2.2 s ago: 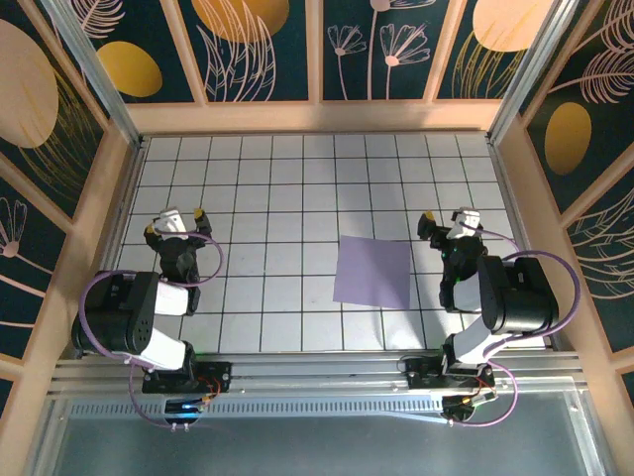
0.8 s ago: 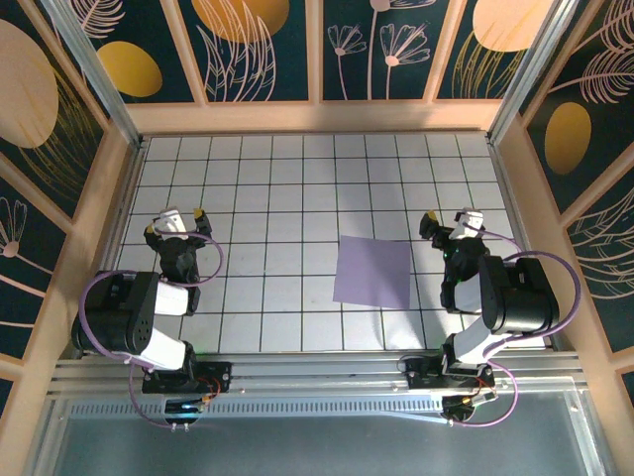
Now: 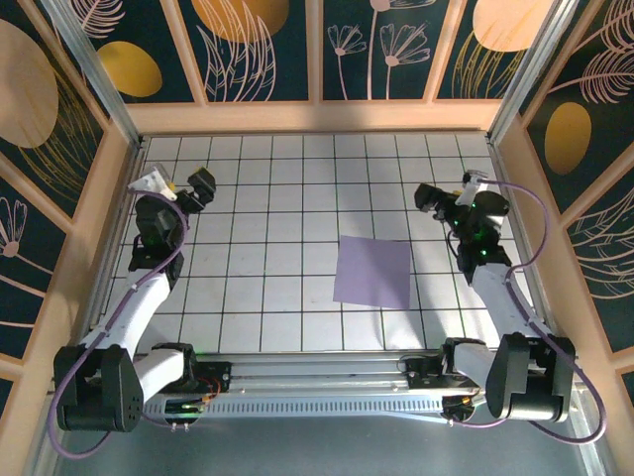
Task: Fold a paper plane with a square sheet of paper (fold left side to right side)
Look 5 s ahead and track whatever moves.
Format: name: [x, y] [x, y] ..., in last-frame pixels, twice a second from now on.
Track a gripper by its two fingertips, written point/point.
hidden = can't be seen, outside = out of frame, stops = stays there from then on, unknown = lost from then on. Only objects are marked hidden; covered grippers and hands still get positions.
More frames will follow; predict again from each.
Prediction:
purple square paper: [373, 272] [373, 272] [362, 266] [348, 259] [339, 254] [330, 249] [329, 249] [329, 249] [330, 250] [330, 255] [330, 256]
robot's left gripper: [171, 183]/[201, 169] [262, 237]/[284, 223] [279, 241]/[302, 228] [267, 243]/[291, 229] [262, 245]/[288, 231] [275, 244]/[295, 234] [289, 252]/[305, 244] [306, 257]/[321, 251] [312, 262]/[327, 257] [312, 269]/[324, 265] [311, 269]/[323, 265]
robot's right gripper: [422, 185]/[451, 193] [362, 244]/[379, 252] [346, 258]/[363, 266] [309, 241]/[325, 246] [307, 240]/[324, 244] [341, 214]/[366, 220] [357, 229]/[385, 235] [356, 232]/[384, 239] [352, 228]/[380, 232] [333, 225]/[362, 224] [329, 227]/[358, 225]

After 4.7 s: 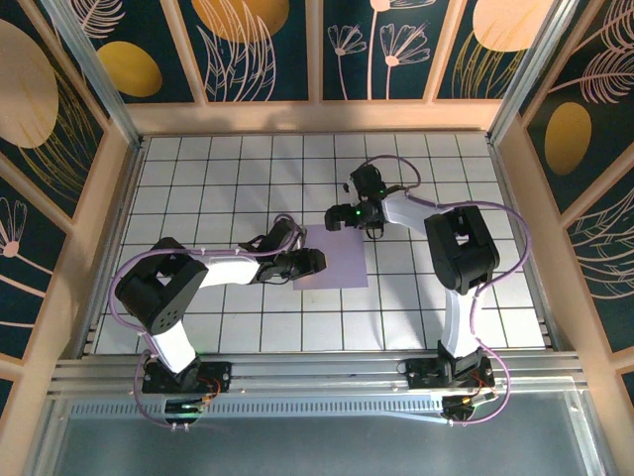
purple square paper: [330, 257] [329, 256] [327, 257] [329, 255] [341, 234] [341, 214] [322, 216] [321, 210] [325, 208] [317, 240] [317, 262]
robot's left gripper: [311, 269]/[323, 265] [311, 269]/[323, 265] [310, 270]/[322, 265] [292, 253]/[311, 245] [262, 239]/[278, 227] [276, 208]/[283, 211] [287, 198]/[289, 208] [297, 201]/[297, 204] [298, 203]/[298, 203] [299, 233]/[299, 233] [296, 259]/[296, 259]
robot's right gripper: [331, 225]/[360, 223] [330, 234]/[357, 231] [332, 246]/[349, 243] [338, 249]/[346, 249] [345, 223]/[349, 224] [340, 204]/[341, 205] [321, 208]/[320, 208] [336, 194]/[335, 194] [353, 182]/[358, 186] [373, 201]/[388, 209] [343, 235]/[350, 238]

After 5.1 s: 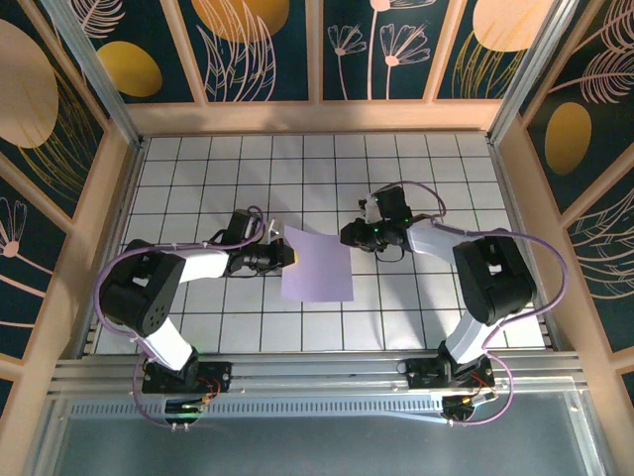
purple square paper: [317, 266] [318, 269] [323, 269] [327, 269] [332, 270] stops
robot's left gripper: [296, 260]/[296, 260] [297, 262]/[300, 261] [305, 255]/[314, 252] [323, 255]/[336, 252] [323, 257]/[333, 254] [322, 257]/[333, 254] [325, 256]/[331, 254] [325, 255]/[330, 253] [325, 255]/[330, 254] [320, 254]/[329, 251] [307, 258]/[320, 255]
robot's right gripper: [340, 240]/[346, 242] [343, 255]/[347, 256] [344, 255]/[348, 256] [344, 255]/[348, 256] [345, 253]/[348, 254] [351, 246]/[361, 250] [337, 255]/[345, 261] [332, 261]/[339, 266] [332, 262]/[341, 268] [334, 266]/[334, 266] [341, 266]/[341, 266]

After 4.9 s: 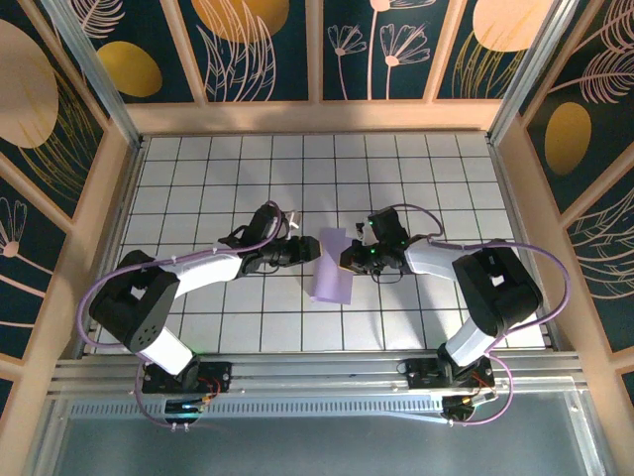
robot's left gripper: [308, 254]/[320, 251] [312, 266]/[325, 262] [317, 268]/[328, 266] [317, 268]/[328, 266] [318, 268]/[330, 266] stops
robot's right gripper: [339, 265]/[340, 265] [344, 269]/[344, 269] [344, 269]/[346, 270] [350, 262]/[361, 265] [361, 251]/[373, 255] [362, 253]/[374, 257] [362, 253]/[374, 257] [362, 253]/[374, 257] [362, 253]/[373, 257] [358, 256]/[368, 260] [348, 264]/[348, 264]

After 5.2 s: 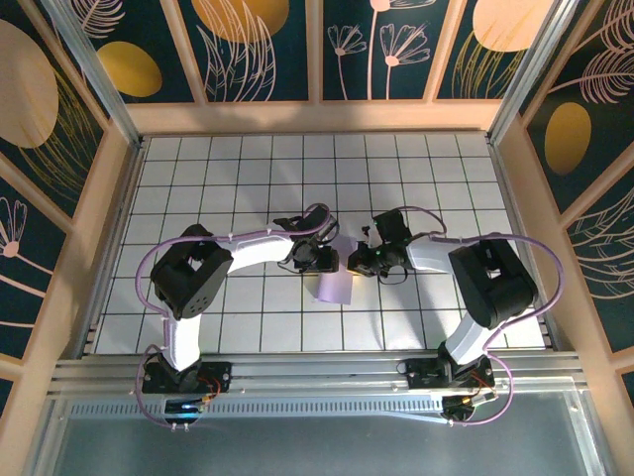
robot's left gripper: [318, 269]/[333, 269] [318, 268]/[336, 268] [330, 246]/[337, 245] [331, 265]/[331, 265] [328, 268]/[328, 268] [325, 271]/[325, 271] [326, 271]/[326, 271] [326, 271]/[326, 271] [326, 271]/[326, 271] [324, 277]/[324, 277] [325, 288]/[325, 288]
robot's right gripper: [348, 269]/[348, 269] [348, 270]/[349, 270] [349, 270]/[349, 270] [349, 271]/[349, 271] [349, 271]/[349, 271] [348, 271]/[349, 271] [339, 253]/[339, 253] [325, 253]/[325, 253] stops

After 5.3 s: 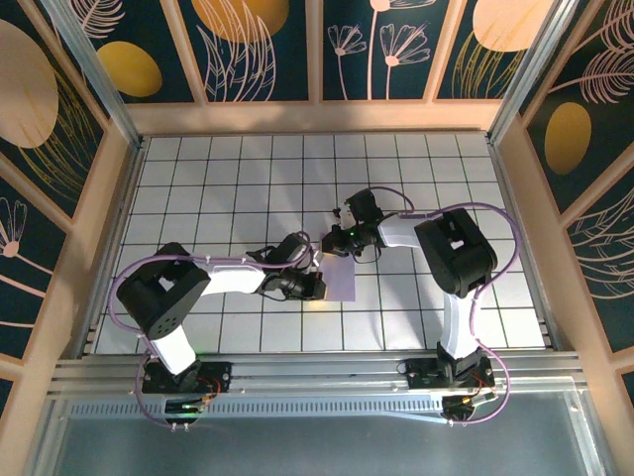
robot's left gripper: [323, 296]/[323, 296] [323, 282]/[323, 282] [322, 258]/[322, 258] [325, 277]/[325, 277] [327, 277]/[327, 277] stops
robot's right gripper: [323, 251]/[323, 251] [323, 251]/[323, 251] [323, 251]/[323, 251] [323, 251]/[323, 251] [324, 249]/[324, 249] [333, 234]/[333, 234] [323, 243]/[323, 243] [320, 247]/[320, 247] [320, 244]/[320, 244] [323, 232]/[323, 232] [326, 220]/[326, 220]

